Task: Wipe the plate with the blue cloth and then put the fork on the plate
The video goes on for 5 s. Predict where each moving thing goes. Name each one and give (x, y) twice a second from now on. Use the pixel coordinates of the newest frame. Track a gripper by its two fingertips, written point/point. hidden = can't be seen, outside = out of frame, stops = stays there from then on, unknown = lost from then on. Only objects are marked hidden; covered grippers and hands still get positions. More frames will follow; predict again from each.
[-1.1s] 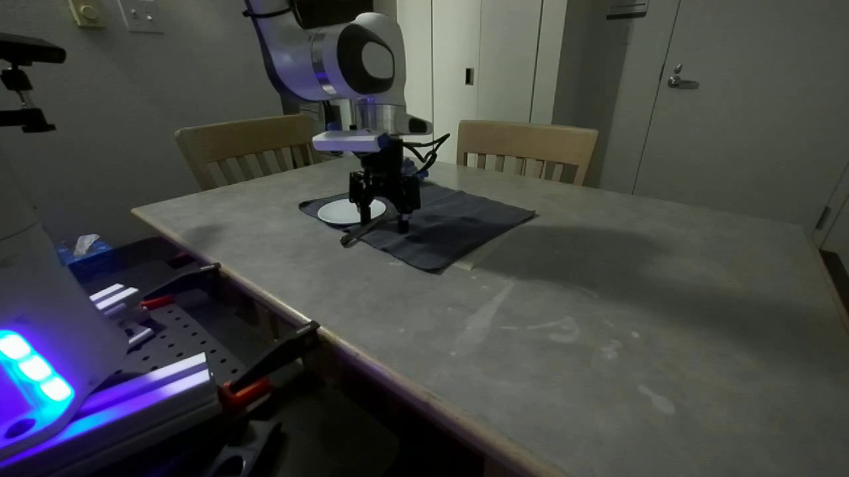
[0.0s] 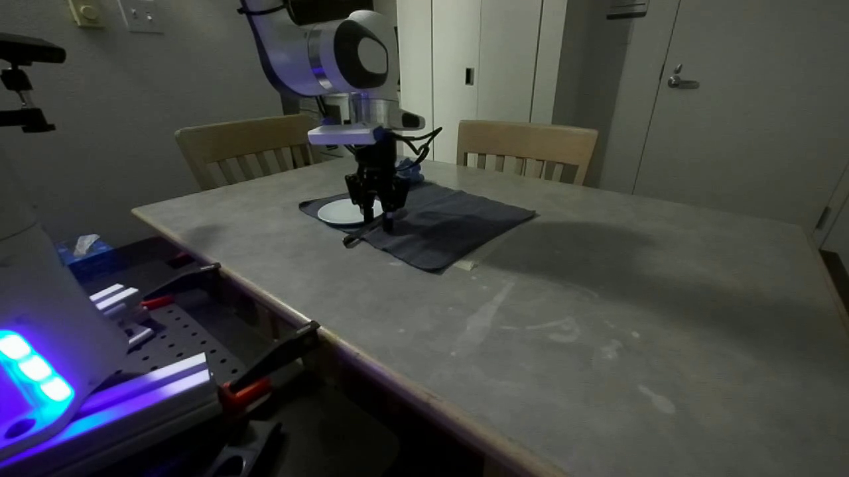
metal fork: (375, 227) (379, 227) (377, 225) (369, 220) (369, 220) (375, 221) (380, 223) (381, 225) (379, 225) (366, 221) (357, 220)
gripper: (388, 229)/(371, 227) (383, 227)/(381, 227) (382, 225)/(381, 225) (376, 223)/(374, 223) (375, 221)/(373, 221) (386, 226)/(385, 226) (390, 225)/(383, 223) (389, 220)/(388, 220) (387, 220)/(387, 220) (373, 219)/(372, 219) (366, 214)/(366, 213)

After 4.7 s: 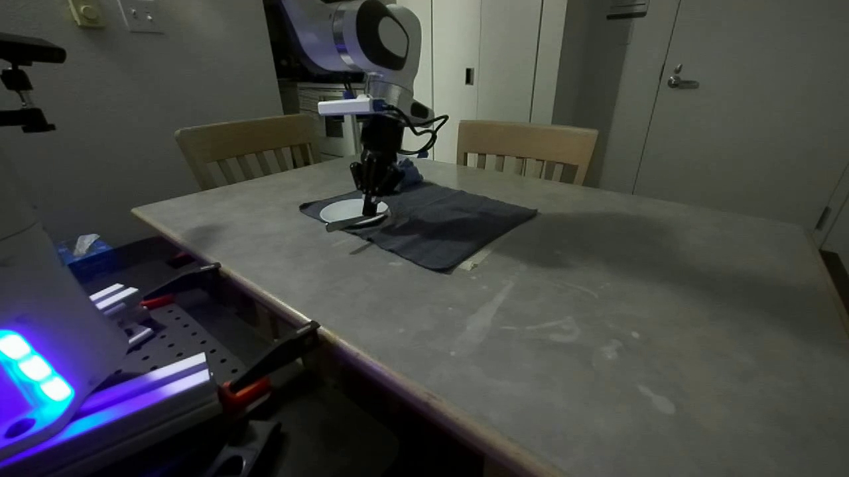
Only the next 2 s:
gripper: (370, 215)/(370, 215) (360, 212)/(359, 212) (348, 213)/(347, 213) stops

